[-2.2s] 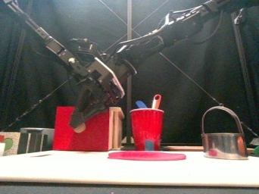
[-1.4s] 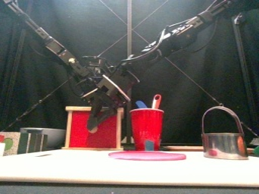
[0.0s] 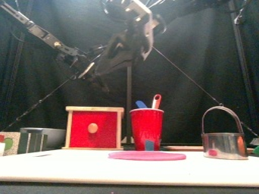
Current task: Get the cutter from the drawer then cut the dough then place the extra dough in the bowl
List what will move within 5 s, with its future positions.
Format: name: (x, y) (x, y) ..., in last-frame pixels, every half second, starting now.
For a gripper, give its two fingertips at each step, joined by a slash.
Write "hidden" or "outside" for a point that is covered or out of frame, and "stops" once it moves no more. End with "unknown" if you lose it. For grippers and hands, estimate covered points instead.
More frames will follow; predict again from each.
round metal cutter with handle: (225, 139) (225, 139) (225, 139) (225, 139) (225, 139) (225, 139) (221, 135) (193, 126) (152, 115) (144, 123) (144, 128)
robot's left gripper: (108, 85)/(109, 84) (104, 50)/(104, 47) (93, 40)/(92, 35) (103, 57)/(102, 53) (104, 62)/(104, 58) (104, 67)/(104, 64) (105, 72)/(104, 68) (102, 77)/(102, 73) (92, 93)/(92, 90) (91, 93)/(91, 91) (89, 94)/(89, 92)
robot's right gripper: (101, 69)/(102, 69) (155, 64)/(155, 65) (177, 67)/(176, 70) (204, 72)/(199, 89) (215, 82)/(209, 98) (221, 102)/(212, 114) (216, 112)/(211, 117) (184, 88)/(183, 93) (147, 91)/(148, 94) (139, 99)/(139, 103) (137, 107)/(137, 110)

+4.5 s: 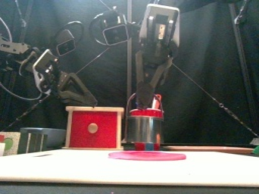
round metal cutter with handle: (144, 123) (144, 128) (144, 133) stops
robot's left gripper: (91, 93)/(91, 91) (89, 94)/(89, 92) (89, 94)/(89, 92) (89, 88)/(89, 85) (94, 79)/(93, 76) (101, 56)/(99, 53) (109, 65)/(104, 54) (114, 84)/(109, 72) (115, 89)/(110, 78) (118, 99)/(114, 90) (121, 107)/(117, 100)
robot's right gripper: (139, 98)/(139, 102) (137, 106)/(137, 110) (136, 108)/(137, 112) (129, 101)/(131, 110) (140, 61)/(137, 78) (175, 57)/(165, 76) (173, 61)/(162, 80) (171, 83)/(163, 96) (166, 86)/(160, 100) (163, 98)/(159, 109) (158, 104)/(155, 114)

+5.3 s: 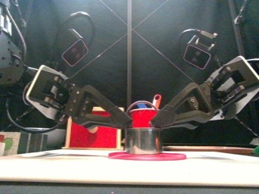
robot's left gripper: (120, 109)/(116, 104) (119, 113)/(116, 109) (118, 115)/(115, 112) (118, 117)/(115, 114) (118, 116)/(115, 113) (118, 117)/(115, 113) (116, 129)/(113, 128) (115, 134)/(112, 133) (113, 138)/(111, 137) (114, 139)/(112, 138) (113, 142)/(112, 140)
robot's right gripper: (158, 110)/(156, 117) (158, 113)/(155, 120) (158, 117)/(157, 121) (162, 128)/(161, 132) (168, 137)/(167, 140) (171, 140)/(169, 142) (174, 143)/(173, 146) (174, 144)/(173, 146) (171, 144)/(170, 146) (171, 147)/(169, 149) (171, 148)/(169, 150)

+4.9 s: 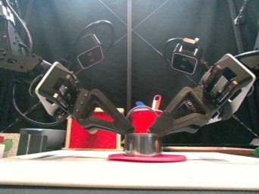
round metal cutter with handle: (143, 138) (143, 138) (143, 138) (143, 138) (142, 138) (140, 138) (138, 137) (136, 137) (134, 136) stops
flat pink dough: (147, 158) (147, 158) (147, 158) (147, 158) (145, 158) (142, 158) (139, 157) (137, 156) (136, 156) stops
robot's left gripper: (113, 141)/(112, 140) (113, 143)/(111, 142) (112, 145)/(110, 144) (112, 145)/(110, 145) (112, 146)/(110, 145) (112, 146)/(110, 145) (116, 141)/(115, 138) (112, 128)/(108, 123) (109, 116)/(104, 110) (118, 98)/(115, 91) (106, 102)/(103, 97)
robot's right gripper: (171, 148)/(169, 150) (171, 148)/(169, 150) (171, 149)/(170, 151) (171, 150)/(170, 152) (171, 151)/(170, 152) (168, 149)/(166, 152) (161, 145)/(160, 151) (157, 137)/(158, 144) (152, 122)/(152, 134) (150, 120)/(150, 132) (144, 106)/(144, 120)

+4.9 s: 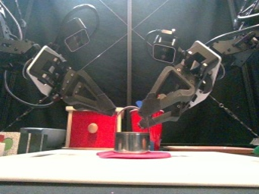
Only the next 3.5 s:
round metal cutter with handle: (132, 136) (132, 136) (132, 136) (132, 136) (132, 136) (132, 136) (131, 133) (131, 130)
robot's left gripper: (107, 101)/(104, 96) (104, 122)/(101, 120) (101, 133)/(98, 133) (102, 136)/(98, 137) (102, 133)/(100, 133) (101, 134)/(98, 134) (100, 136)/(97, 137) (100, 136)/(97, 137)
robot's right gripper: (145, 107)/(145, 121) (138, 101)/(136, 113) (132, 105)/(131, 116) (130, 109)/(128, 119) (130, 110)/(128, 119) (128, 108)/(126, 117) (128, 113)/(128, 116) (127, 111)/(127, 113)

